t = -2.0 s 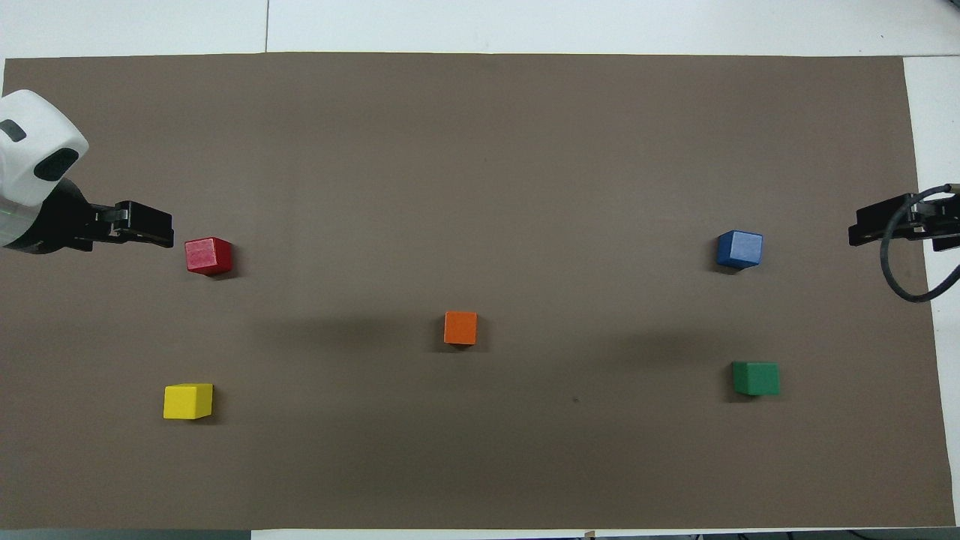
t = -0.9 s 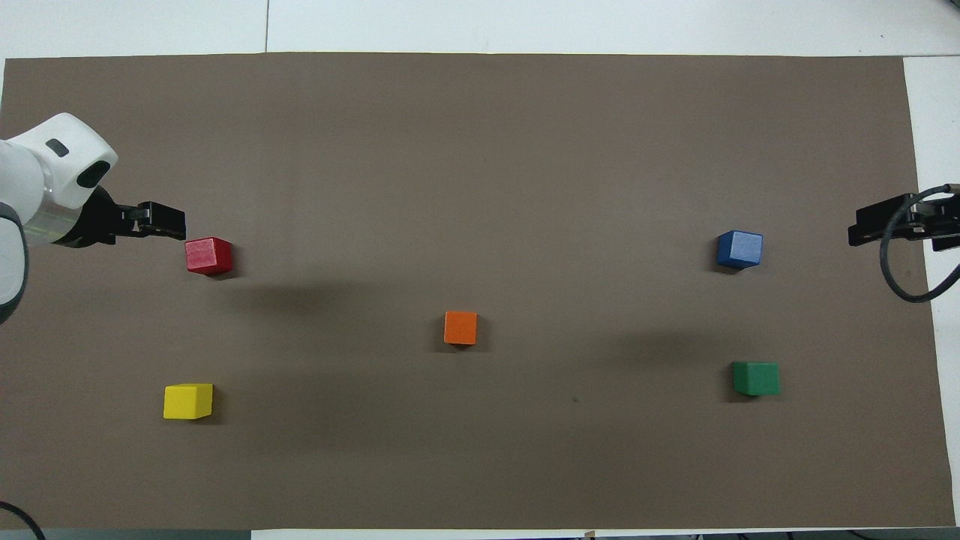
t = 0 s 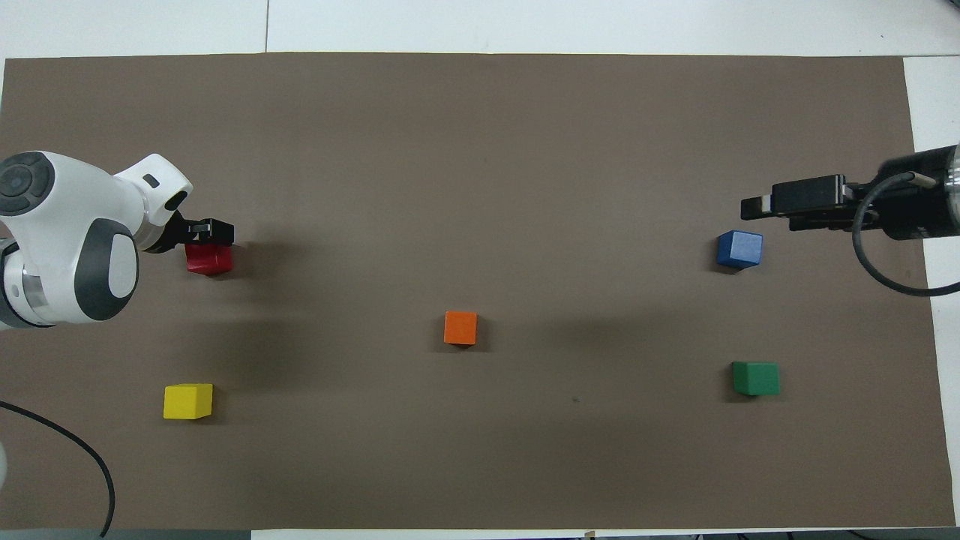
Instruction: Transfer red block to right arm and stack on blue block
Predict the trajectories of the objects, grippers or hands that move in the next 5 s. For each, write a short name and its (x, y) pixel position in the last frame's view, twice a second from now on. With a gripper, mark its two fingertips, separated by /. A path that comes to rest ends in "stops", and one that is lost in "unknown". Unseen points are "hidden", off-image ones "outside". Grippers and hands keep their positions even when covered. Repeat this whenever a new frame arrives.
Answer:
red block: (209, 256) (209, 255) (219, 232) (276, 203) (392, 197) (461, 202) (496, 214) (527, 215) (543, 217) stops
robot's left gripper: (224, 237)/(171, 239) (227, 251)/(187, 255) (236, 221)/(209, 241) (317, 184)/(307, 223) (403, 180)/(406, 222) (467, 183)/(476, 227) (504, 193)/(514, 237) (535, 196)/(548, 240) (547, 192)/(561, 235) stops
robot's right gripper: (789, 222)/(745, 210) (678, 216)/(679, 195) (599, 200)/(629, 175) (540, 190)/(584, 164) (531, 210)/(581, 187) (505, 217)/(552, 195) (509, 214)/(557, 193) (514, 211)/(562, 190) (514, 211)/(562, 189) (510, 206)/(544, 189) (510, 202)/(538, 187)

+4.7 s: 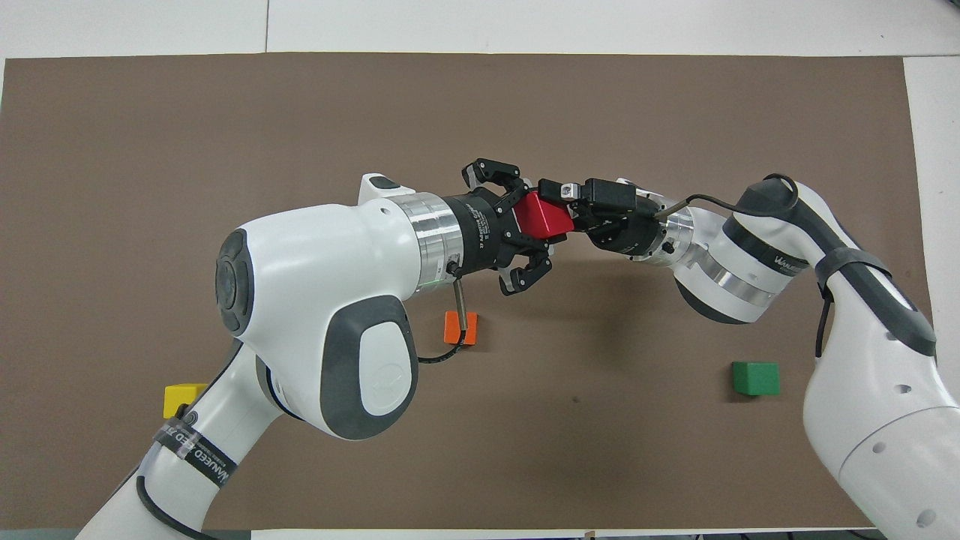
red block: (543, 214) (541, 213) (539, 211) (532, 208) (537, 211) (632, 209) (770, 214) (828, 210) (806, 198) (771, 226) (760, 241)
robot's left gripper: (544, 190)/(558, 232) (544, 187)/(559, 229) (535, 176)/(561, 247) (519, 178)/(544, 249) (388, 162)/(408, 236) (236, 132)/(261, 203) (203, 165)/(201, 233) (180, 214)/(134, 261) (156, 262)/(84, 272) (159, 282)/(84, 276) (182, 274)/(111, 268)
robot's right gripper: (510, 203)/(539, 188) (510, 201)/(538, 186) (506, 197)/(529, 183) (501, 192)/(523, 177) (497, 191)/(514, 176) (601, 193)/(597, 178) (777, 205)/(761, 200) (840, 191)/(806, 195) (814, 180)/(778, 182) (776, 215)/(743, 214) (769, 226)/(738, 224)

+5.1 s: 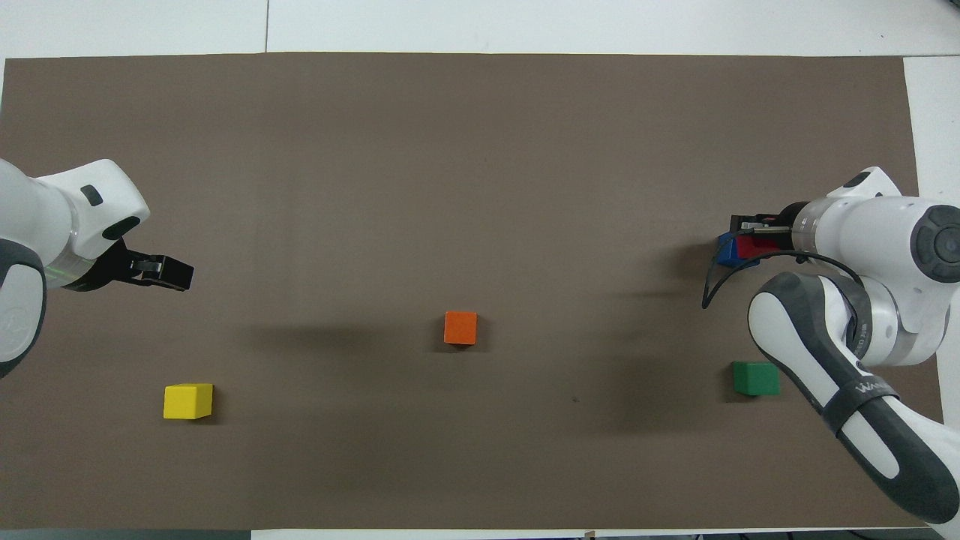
robot's left gripper: (179, 266)/(108, 262) (182, 246)/(111, 240) (183, 242)/(112, 237) (177, 253)/(102, 245) (161, 248)/(81, 239) (142, 248)/(62, 242) stops
robot's right gripper: (769, 227)/(738, 224) (768, 230)/(737, 225) (770, 233)/(739, 228) (770, 233)/(739, 228) (770, 233)/(739, 228) (770, 233)/(739, 228) (779, 238)/(732, 229) (790, 238)/(736, 227) (844, 224)/(778, 215) (880, 247)/(804, 239) (900, 235)/(821, 226)

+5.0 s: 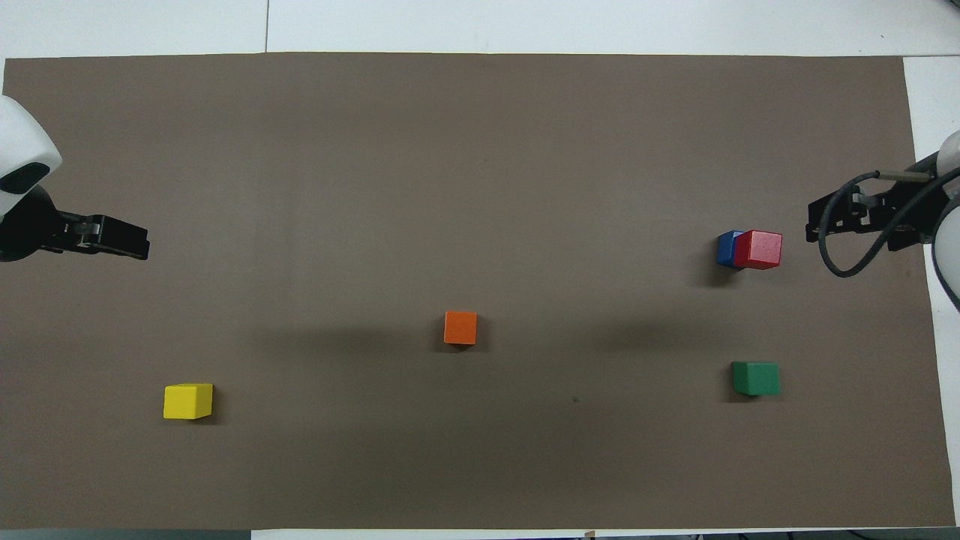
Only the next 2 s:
robot's right gripper: (900, 235)/(821, 226) (900, 235)/(822, 226) (913, 244)/(833, 236) (922, 240)/(842, 232) (926, 240)/(847, 232)

